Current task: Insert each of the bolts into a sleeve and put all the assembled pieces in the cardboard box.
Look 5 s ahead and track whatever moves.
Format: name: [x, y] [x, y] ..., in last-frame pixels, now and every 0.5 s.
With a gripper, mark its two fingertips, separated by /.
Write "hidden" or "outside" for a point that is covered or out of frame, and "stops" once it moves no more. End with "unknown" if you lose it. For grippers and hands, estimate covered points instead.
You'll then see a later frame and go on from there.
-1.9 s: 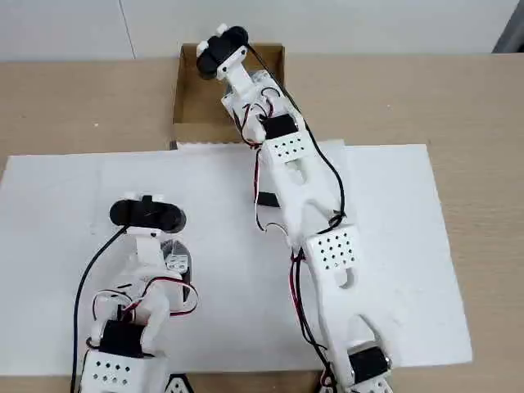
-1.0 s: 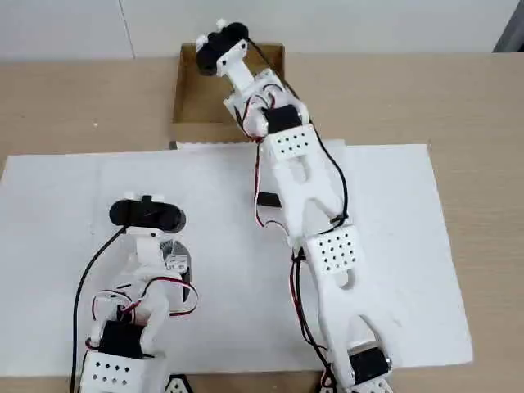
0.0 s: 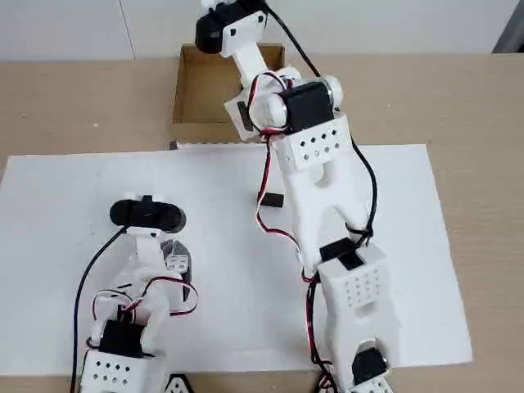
black sleeve: [270, 200] [270, 200] hidden hidden hidden hidden hidden hidden [400, 253] [403, 240] [404, 235]
left gripper: [169, 240]/[175, 240] [169, 240]/[175, 240] [169, 240]/[175, 240] [169, 240]/[175, 240] [169, 240]/[175, 240] [169, 240]/[175, 240] [153, 234]/[160, 235] [127, 225]/[135, 227] [100, 215]/[110, 219] [110, 203]/[119, 219] [128, 200]/[134, 222]
right gripper: [248, 133]/[271, 124] [255, 182]/[273, 169] [264, 206]/[274, 187] [266, 211]/[271, 190] [266, 204]/[272, 188] [269, 194]/[279, 183] [300, 205]/[314, 197] [346, 231]/[361, 227] [391, 257]/[409, 257] [394, 246]/[412, 246] [395, 242]/[413, 241]

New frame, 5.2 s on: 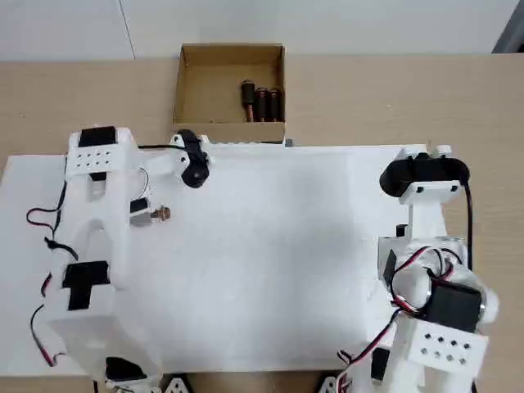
black sleeve: [404, 236] [404, 236] [404, 233] [397, 224] hidden hidden hidden [255, 241] [249, 243] [244, 245] [244, 245]
copper-coloured bolt: [146, 214] [146, 215] [150, 207] [163, 190] [185, 174] [195, 168] [185, 176] [186, 198] [206, 214] [225, 225] [233, 235]
left gripper: [135, 201]/[140, 223] [144, 208]/[147, 223] [151, 202]/[153, 212] [163, 185]/[169, 194] [184, 167]/[193, 174] [193, 163]/[205, 168] [185, 170]/[199, 172] [177, 191]/[192, 187] [194, 205]/[209, 199] [215, 216]/[230, 212] [227, 230]/[242, 226]
right gripper: [395, 242]/[413, 241] [395, 242]/[413, 241] [395, 238]/[413, 237] [387, 230]/[405, 226] [374, 223]/[393, 219] [356, 230]/[375, 225] [319, 223]/[337, 218] [266, 238]/[283, 230] [239, 248]/[256, 235] [235, 250]/[252, 235] [235, 250]/[251, 235]

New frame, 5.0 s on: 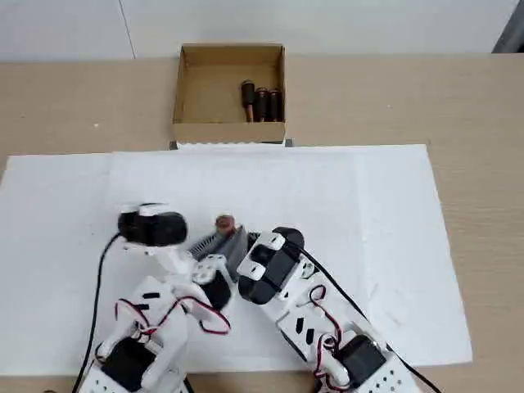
black sleeve: [244, 245] [242, 244] hidden [242, 245] [275, 231] [317, 213] [324, 163] [308, 91] hidden hidden hidden
copper-coloured bolt: [233, 235] [240, 241] hidden [242, 244] [276, 230] [317, 212] [324, 163] [308, 93] hidden hidden hidden
left gripper: [227, 230]/[242, 226] [230, 230]/[246, 233] [217, 216]/[251, 221] [189, 206]/[203, 205] [177, 207]/[187, 206] [170, 211]/[178, 211] stops
right gripper: [235, 250]/[251, 235] [234, 250]/[251, 235] [234, 250]/[251, 235] [233, 250]/[251, 235] [266, 232]/[284, 222] [306, 210]/[325, 205] [313, 160]/[332, 158] [298, 93]/[317, 90] [277, 73]/[296, 68] [254, 86]/[271, 79] [230, 98]/[246, 89]

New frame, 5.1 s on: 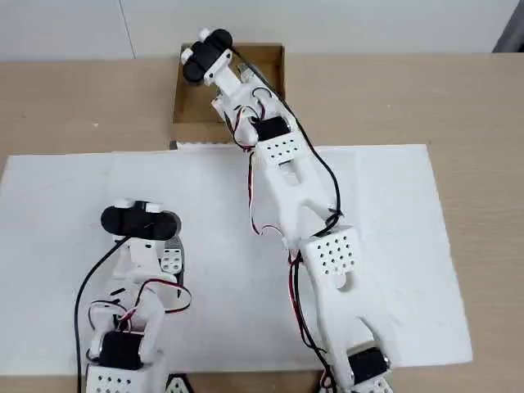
right gripper: [227, 100]/[243, 90] [226, 94]/[249, 77] [242, 87]/[267, 71] [306, 78]/[332, 69] [337, 105]/[362, 100] [369, 132]/[393, 131] [372, 168]/[388, 168] [356, 205]/[365, 204] [346, 214]/[353, 213] stops

